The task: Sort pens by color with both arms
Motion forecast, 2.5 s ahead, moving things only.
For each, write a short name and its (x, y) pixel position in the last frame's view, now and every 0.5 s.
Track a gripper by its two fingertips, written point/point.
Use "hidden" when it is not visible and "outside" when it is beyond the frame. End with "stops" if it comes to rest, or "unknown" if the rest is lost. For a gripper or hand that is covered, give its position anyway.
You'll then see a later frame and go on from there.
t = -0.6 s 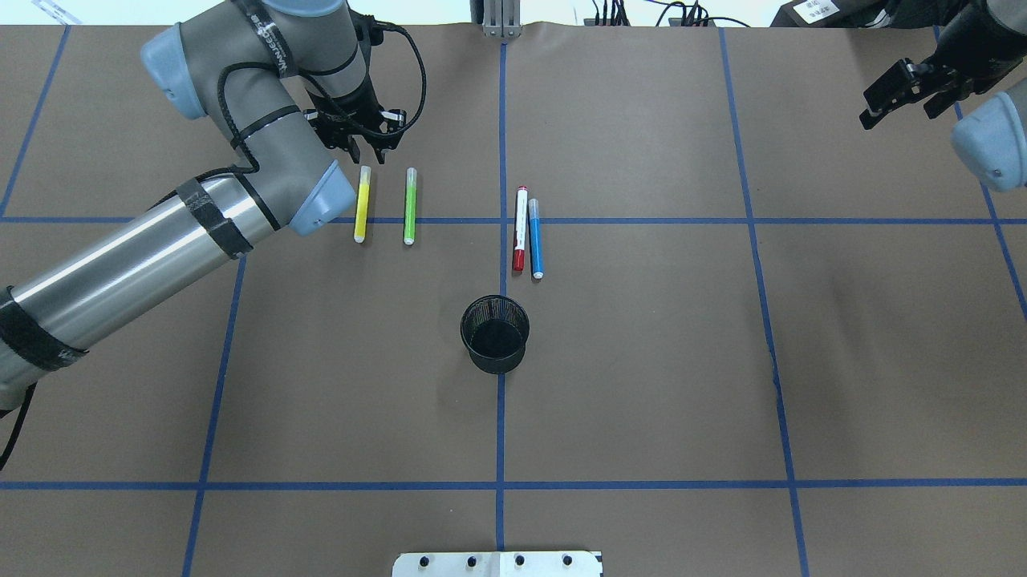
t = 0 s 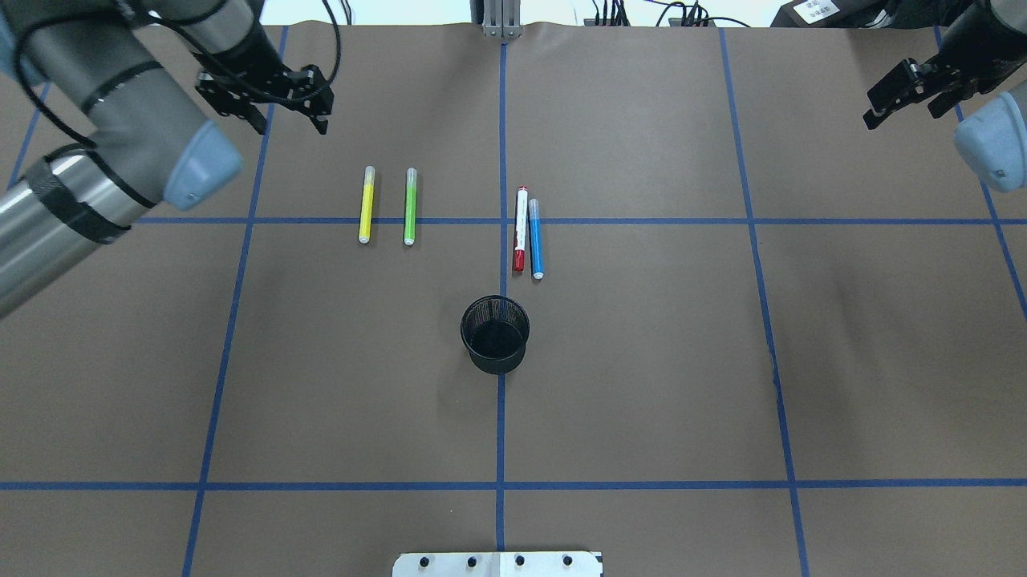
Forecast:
robot's left gripper: (255, 127)/(310, 128) (98, 83)/(163, 96) outside/(15, 75) outside outside outside
robot's right gripper: (871, 125)/(931, 114) (932, 138)/(990, 121) (1017, 136)/outside outside outside outside

